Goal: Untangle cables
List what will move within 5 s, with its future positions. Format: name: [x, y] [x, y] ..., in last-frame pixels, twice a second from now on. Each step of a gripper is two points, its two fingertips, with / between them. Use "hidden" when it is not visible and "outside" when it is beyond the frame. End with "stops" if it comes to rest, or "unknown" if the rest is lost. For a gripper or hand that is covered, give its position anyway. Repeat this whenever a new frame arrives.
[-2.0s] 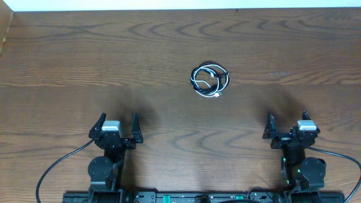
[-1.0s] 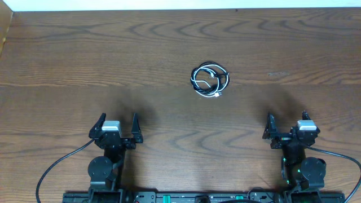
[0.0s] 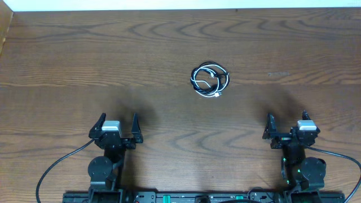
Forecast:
robot's left gripper: [107, 114]/[136, 115] [107, 114]/[136, 115] [111, 114]/[140, 116] [119, 103]/[147, 109] [121, 93]/[149, 100] [123, 93]/[150, 97] [130, 92]/[156, 96] [131, 87]/[156, 90] [128, 79]/[154, 79] [128, 82]/[154, 80] [127, 84]/[154, 83]

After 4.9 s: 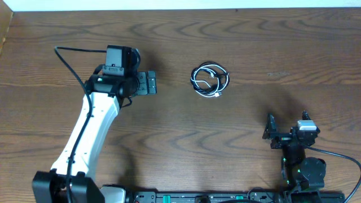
black cable: [210, 78] [210, 78] [210, 78] [210, 78] [210, 78] [211, 78] [206, 81] [201, 85] [195, 88] stops
white cable: [210, 81] [210, 81] [210, 81] [210, 81] [210, 80] [209, 80] [206, 83] [201, 86] [196, 90] stops
robot's left gripper: [127, 83]/[154, 82] [127, 86]/[154, 84] [151, 84]/[174, 83] [186, 81]/[205, 82] [192, 80]/[203, 80] [195, 82]/[195, 82] [192, 85]/[193, 85] [189, 93]/[190, 93] [185, 101]/[186, 101] [182, 98]/[183, 99] [182, 99]/[183, 99]

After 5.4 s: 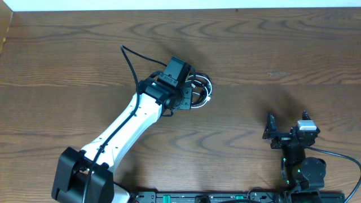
robot's left gripper: [183, 99]/[183, 99] [182, 99]/[183, 99] [186, 92]/[187, 93] [184, 85]/[185, 85] [184, 85]/[185, 85] [189, 92]/[190, 92] stops

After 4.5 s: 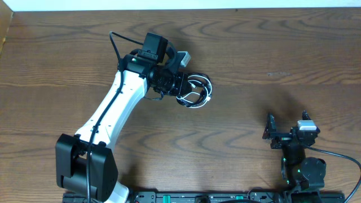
black cable: [194, 90] [194, 90] [194, 90] [194, 90] [194, 90] [194, 90] [194, 90] [194, 90] [193, 88] [189, 86] [186, 83]
white cable: [195, 91] [195, 91] [195, 91] [195, 91] [195, 91] [195, 91] [195, 91] [195, 91] [193, 90] [191, 88] [189, 85]
robot's left gripper: [190, 90]/[191, 90] [190, 90]/[191, 90] [191, 89]/[191, 89] [193, 86]/[194, 86] [190, 90]/[190, 90] [192, 89]/[192, 89] [188, 88]/[189, 88] [173, 84]/[188, 87] [179, 84]/[181, 85] [175, 79]/[176, 79] [172, 76]/[174, 77]

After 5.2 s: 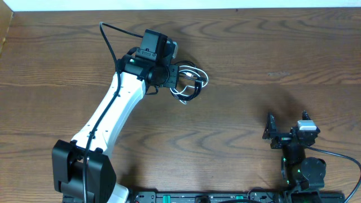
black cable: [186, 81] [195, 88] [213, 89] [210, 87] [215, 90] [220, 93] [222, 104] [218, 108] [218, 111] [219, 106] [213, 103]
white cable: [188, 83] [197, 90] [214, 90] [212, 88] [216, 90] [220, 91] [223, 101] [219, 103] [219, 107] [219, 102] [212, 102]
robot's left gripper: [172, 77]/[174, 77] [180, 84]/[181, 84] [198, 82]/[199, 82] [197, 78]/[198, 78] [199, 73]/[199, 72] [209, 83]/[210, 83] [183, 78]/[183, 78] [184, 84]/[204, 86] [199, 100]/[212, 101] [202, 105]/[212, 108] [202, 102]/[203, 102]
robot's right gripper: [270, 113]/[301, 113] [270, 113]/[301, 113] [256, 117]/[283, 111] [241, 104]/[258, 99] [226, 97]/[232, 99] [224, 89]/[227, 92] [232, 111]/[233, 111] [227, 106]/[229, 106] [227, 106]/[229, 106] [225, 103]/[226, 102] [230, 100]/[232, 100]

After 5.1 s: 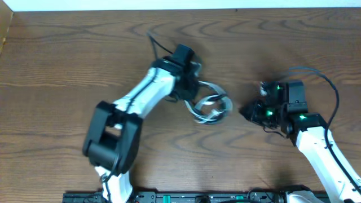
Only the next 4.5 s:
black cable: [209, 103] [188, 83] [195, 85] [184, 85] [184, 85] [188, 87] [192, 95] [196, 103] [219, 94] [221, 96]
white cable: [209, 103] [188, 83] [195, 85] [186, 86] [185, 86] [189, 90] [193, 96] [197, 101] [221, 90] [222, 91]
robot's left gripper: [192, 95]/[193, 96] [183, 75]/[184, 75] [202, 79]/[203, 79] [205, 77]/[206, 77] [202, 75]/[203, 74] [197, 74]/[197, 73] [202, 79]/[203, 78] [195, 83]/[203, 77] [196, 86]/[211, 81] [204, 94]/[215, 88]
robot's right gripper: [240, 110]/[243, 111] [243, 93]/[250, 96] [222, 89]/[227, 93] [213, 86]/[218, 90] [210, 89]/[215, 92] [202, 92]/[206, 86] [199, 89]/[205, 85] [205, 85]/[205, 85] [217, 80]/[217, 80] [217, 80]/[217, 80]

